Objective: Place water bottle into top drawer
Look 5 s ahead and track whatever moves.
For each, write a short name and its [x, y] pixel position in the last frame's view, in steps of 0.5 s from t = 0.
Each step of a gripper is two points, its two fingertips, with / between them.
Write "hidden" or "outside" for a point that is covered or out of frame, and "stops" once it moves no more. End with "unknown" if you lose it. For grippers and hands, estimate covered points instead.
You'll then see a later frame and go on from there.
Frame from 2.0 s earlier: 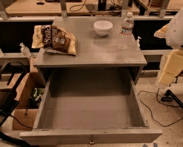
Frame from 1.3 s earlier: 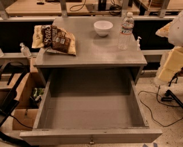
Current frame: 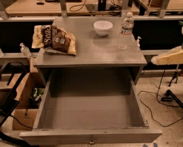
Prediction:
clear plastic water bottle: [126, 32] [126, 32] [126, 32] [126, 32] [126, 32] [126, 32] [126, 32] [126, 32] [125, 31] [126, 28] [128, 28]
robot gripper: [152, 60]/[182, 30] [150, 58]/[181, 27] [140, 50]/[172, 28] [132, 42]/[162, 27] [125, 37]/[153, 25] [120, 33]/[144, 23] [114, 29]/[135, 20] [117, 27]/[128, 21] [118, 26]/[126, 22] [119, 23]/[126, 19] [120, 22]/[128, 17]

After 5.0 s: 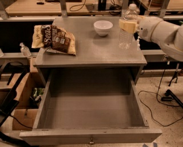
clear plastic water bottle: [128, 28] [121, 42] [110, 57] [106, 59] [96, 66] [86, 77] [77, 88] [73, 94] [72, 96] stops
robot gripper: [120, 22]/[128, 17] [112, 37]/[121, 30] [102, 54]/[110, 45] [97, 56]/[106, 47] [87, 64]/[95, 55] [78, 76]/[83, 66] [69, 88]/[74, 77] [65, 93]/[70, 83] [63, 96]/[69, 86] stops

